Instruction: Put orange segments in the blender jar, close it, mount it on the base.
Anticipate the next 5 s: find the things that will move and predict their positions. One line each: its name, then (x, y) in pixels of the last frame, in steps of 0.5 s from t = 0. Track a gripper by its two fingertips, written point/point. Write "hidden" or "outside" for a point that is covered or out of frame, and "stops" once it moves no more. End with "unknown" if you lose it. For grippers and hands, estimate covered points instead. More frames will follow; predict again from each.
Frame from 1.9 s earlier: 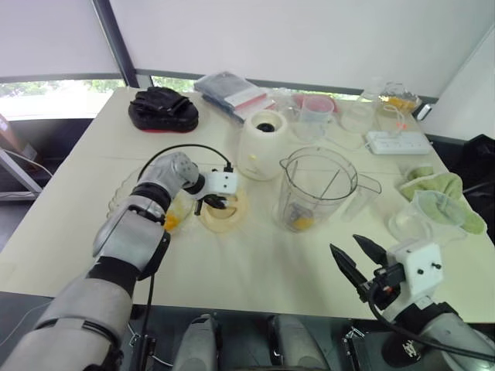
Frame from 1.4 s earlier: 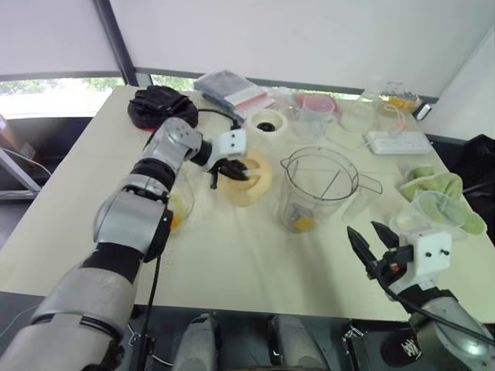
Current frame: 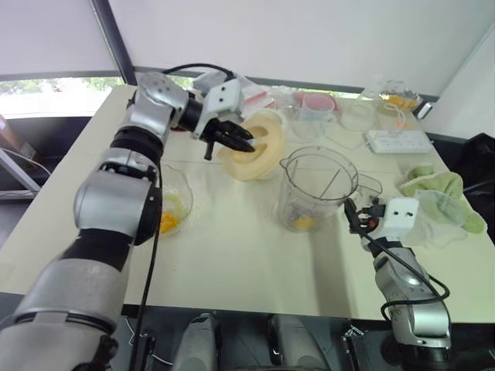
yellow blender lid: (252, 148) (269, 139) (309, 145) (334, 163) (335, 173) (327, 178) (325, 184) (328, 190) (332, 193) (334, 189) (330, 185)
clear blender jar: (319, 190) (320, 191) (319, 191) (324, 195) (325, 197) (323, 197) (324, 199) (328, 203) (331, 206) (332, 204) (330, 201)
orange segment: (304, 223) (306, 223) (306, 223) (309, 227) (310, 230) (310, 230) (311, 231) (313, 235) stops
left gripper: (255, 151)/(254, 138) (271, 142)/(270, 129) (310, 148)/(312, 134) (336, 165)/(340, 153) (338, 174)/(342, 162) (329, 180)/(334, 167) (327, 186)/(332, 174) (331, 191)/(336, 179) (336, 193)/(340, 181) (338, 190)/(340, 177) (340, 194)/(340, 169)
right gripper: (348, 199)/(375, 196) (349, 192)/(366, 190) (349, 191)/(362, 190) (357, 197)/(366, 196) (360, 201)/(367, 200) (358, 201)/(366, 200) (359, 203)/(366, 202) (362, 208)/(370, 207) (365, 211)/(373, 210) (367, 207)/(375, 206) (364, 205)/(373, 203)

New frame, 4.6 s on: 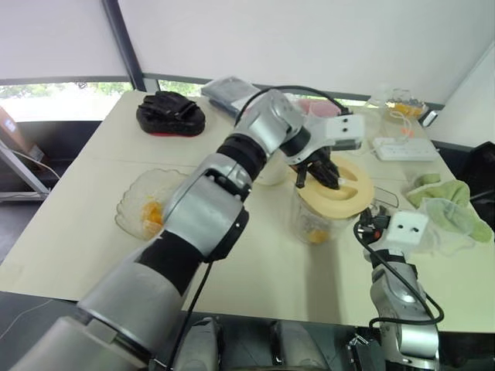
yellow blender lid: (334, 188) (329, 184) (327, 183) (336, 157) (352, 114) (329, 68) (292, 42) (263, 21) (275, 32) (275, 34) (271, 38)
clear blender jar: (333, 203) (329, 200) (326, 198) (332, 174) (343, 135) (321, 99) (287, 81) (261, 67) (272, 76) (272, 77) (269, 80)
orange segment: (318, 236) (313, 233) (313, 231) (314, 209) (317, 175) (302, 142) (279, 123) (262, 108) (269, 117) (268, 117) (265, 120)
left gripper: (339, 189)/(340, 176) (340, 195)/(340, 167) (356, 118)/(341, 103) (315, 91)/(298, 88) (244, 139)/(227, 131) (237, 169)/(220, 156) (235, 187)/(218, 172) (234, 200)/(217, 185) (239, 194)/(223, 179) stops
right gripper: (367, 206)/(376, 205) (364, 204)/(372, 202) (362, 201)/(370, 199) (369, 178)/(377, 177) (381, 142)/(390, 141) (358, 101)/(367, 99) (322, 74)/(332, 72) (295, 53)/(305, 50) (302, 66)/(312, 64) (303, 69)/(312, 66) (300, 73)/(312, 70)

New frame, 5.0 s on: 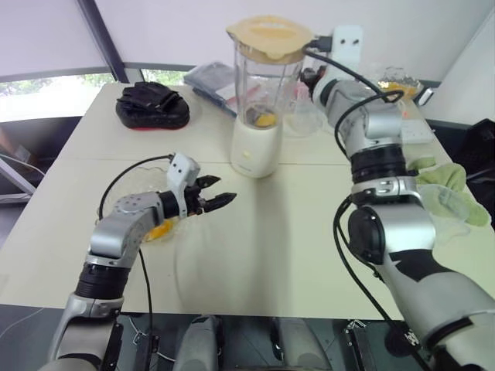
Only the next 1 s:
yellow blender lid: (271, 38) (264, 39) (258, 41)
right gripper: (300, 73)/(312, 70) (294, 84)/(313, 80) (287, 96)/(313, 91)

